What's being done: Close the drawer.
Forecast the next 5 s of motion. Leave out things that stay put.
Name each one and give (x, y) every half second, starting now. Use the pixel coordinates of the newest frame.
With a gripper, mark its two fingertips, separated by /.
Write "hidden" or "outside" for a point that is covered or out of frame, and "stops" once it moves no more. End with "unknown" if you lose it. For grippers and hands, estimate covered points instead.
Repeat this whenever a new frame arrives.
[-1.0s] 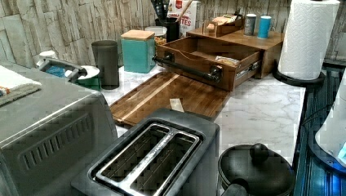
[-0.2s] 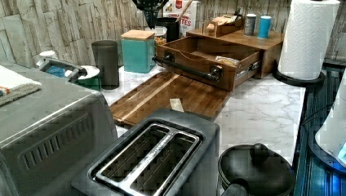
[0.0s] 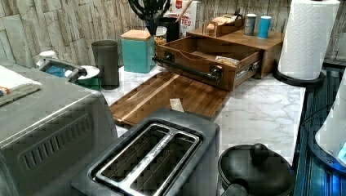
wooden drawer with black handle: (208, 61) (208, 61) (208, 61) (208, 61) (212, 60) (222, 55) (230, 52) stops
black robot gripper: (154, 36)/(151, 35) (159, 61)/(156, 60) (170, 78)/(167, 77) (175, 76)/(172, 75) (182, 74)/(179, 73) (196, 65)/(193, 64) (208, 60)/(205, 59) (210, 59)/(208, 58) stops

